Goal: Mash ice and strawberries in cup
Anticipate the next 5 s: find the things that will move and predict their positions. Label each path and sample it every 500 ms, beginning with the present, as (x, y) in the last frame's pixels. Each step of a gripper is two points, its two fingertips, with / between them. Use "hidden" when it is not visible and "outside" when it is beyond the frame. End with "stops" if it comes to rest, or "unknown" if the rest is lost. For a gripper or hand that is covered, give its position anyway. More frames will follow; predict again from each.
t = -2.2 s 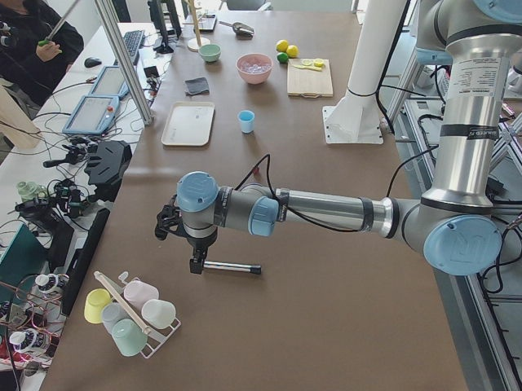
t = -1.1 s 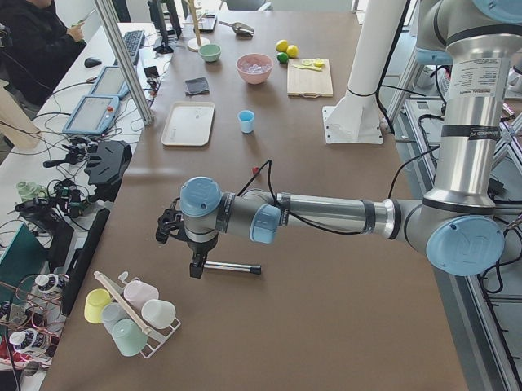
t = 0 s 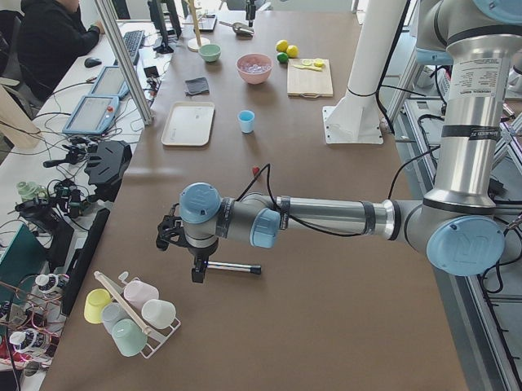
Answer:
robot's right gripper: (250, 28)/(247, 21) (249, 48)/(247, 39) (253, 60)/(251, 51) (253, 69)/(251, 60) (254, 70)/(252, 63) (255, 70)/(253, 63) (256, 70)/(254, 64) (257, 70)/(255, 64) (257, 70)/(255, 65) (256, 69)/(255, 66) (252, 64)/(251, 62)

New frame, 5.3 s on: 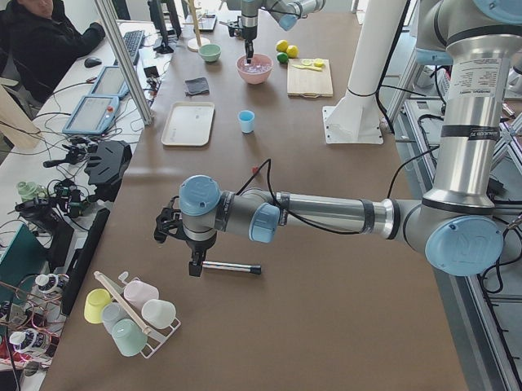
ice cube: (248, 64) (248, 79) (248, 94) (246, 104) (245, 110) hidden hidden hidden hidden hidden hidden
robot's right gripper: (248, 64)/(248, 62) (249, 73)/(249, 71) (248, 96)/(249, 94) (245, 109)/(246, 106) (245, 110)/(246, 106) (244, 109)/(246, 101) (247, 78)/(246, 71) (255, 59)/(255, 52) (259, 65)/(258, 58) (259, 67)/(258, 61) (259, 68)/(258, 63)

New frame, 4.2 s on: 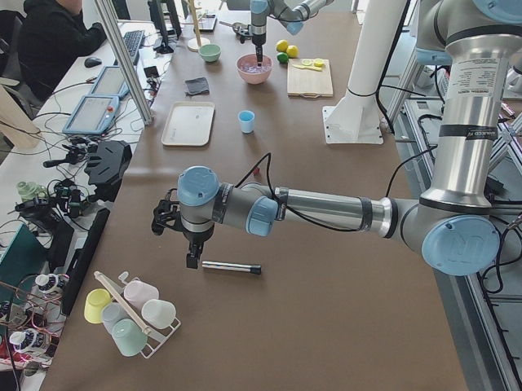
ice cube: (259, 69) (259, 69) (259, 69) (259, 69) (258, 71) (252, 79) (246, 87) hidden hidden hidden hidden
robot's right gripper: (259, 67)/(258, 60) (258, 68)/(258, 62) (259, 69)/(258, 63) (259, 69)/(259, 66) (256, 68)/(256, 66) (251, 61)/(250, 59) (246, 80)/(246, 78) (243, 101)/(244, 99) (243, 104)/(244, 101) (245, 102)/(248, 92) (254, 79)/(254, 69)

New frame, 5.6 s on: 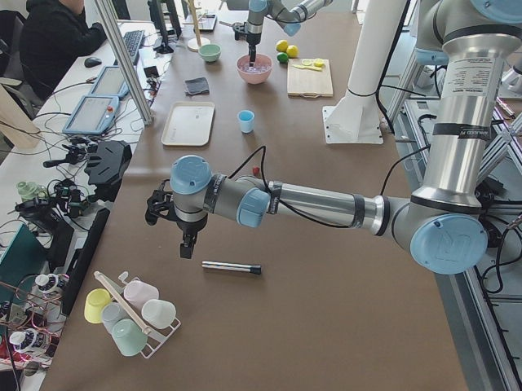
robot's right gripper: (251, 67)/(250, 57) (248, 69)/(247, 59) (248, 71)/(248, 61) (249, 75)/(248, 65) (248, 73)/(248, 68) (248, 68)/(248, 68) (249, 64)/(249, 64) (254, 63)/(253, 54) stops

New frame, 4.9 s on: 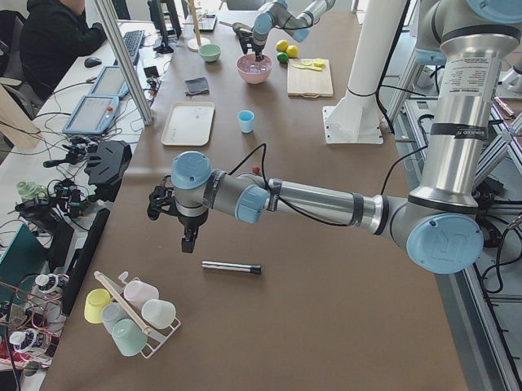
robot's right gripper: (256, 61)/(253, 52) (257, 61)/(254, 53) (256, 61)/(254, 55) (255, 60)/(253, 54) (254, 59)/(252, 53) (254, 61)/(251, 53) (253, 60)/(250, 53) (250, 63)/(246, 51) (248, 70)/(245, 58) (248, 71)/(245, 60) (247, 68)/(246, 65)

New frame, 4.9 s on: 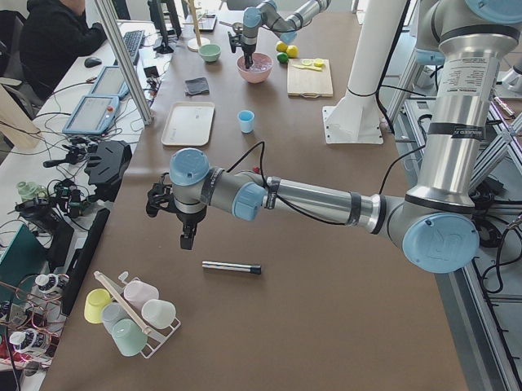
robot's right gripper: (247, 69)/(246, 64) (246, 65)/(246, 65) (247, 62)/(247, 59) (249, 64)/(247, 53) (251, 66)/(249, 54) (252, 64)/(250, 58) stops

